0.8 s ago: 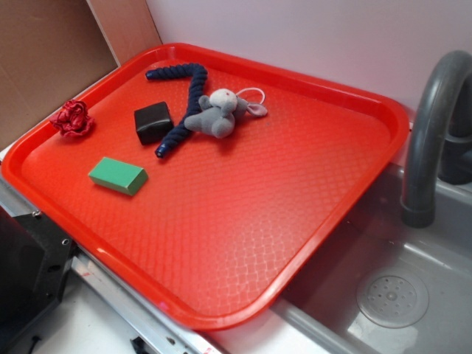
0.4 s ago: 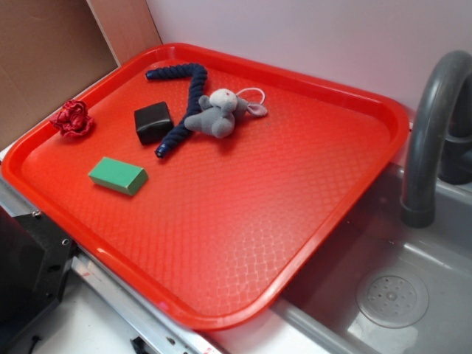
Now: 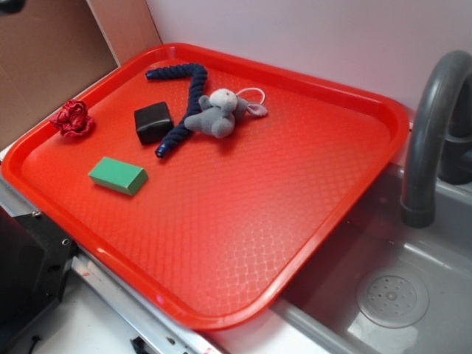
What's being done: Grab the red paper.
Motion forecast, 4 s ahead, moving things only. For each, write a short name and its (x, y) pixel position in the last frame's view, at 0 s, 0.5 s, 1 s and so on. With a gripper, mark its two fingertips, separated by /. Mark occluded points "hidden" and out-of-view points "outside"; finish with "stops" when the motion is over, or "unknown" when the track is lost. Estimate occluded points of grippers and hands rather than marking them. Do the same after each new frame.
crumpled red paper: (72, 119) (72, 119) (72, 119) (72, 119) (74, 121) (81, 122) (88, 115) (89, 103) (94, 45)
robot's right gripper: outside (6, 36)/(59, 1) (37, 88)/(76, 51) (35, 108)/(72, 77) (45, 118)/(85, 92) (62, 127)/(105, 109) (73, 122)/(105, 110) (71, 122)/(102, 110) (79, 47)/(108, 29)

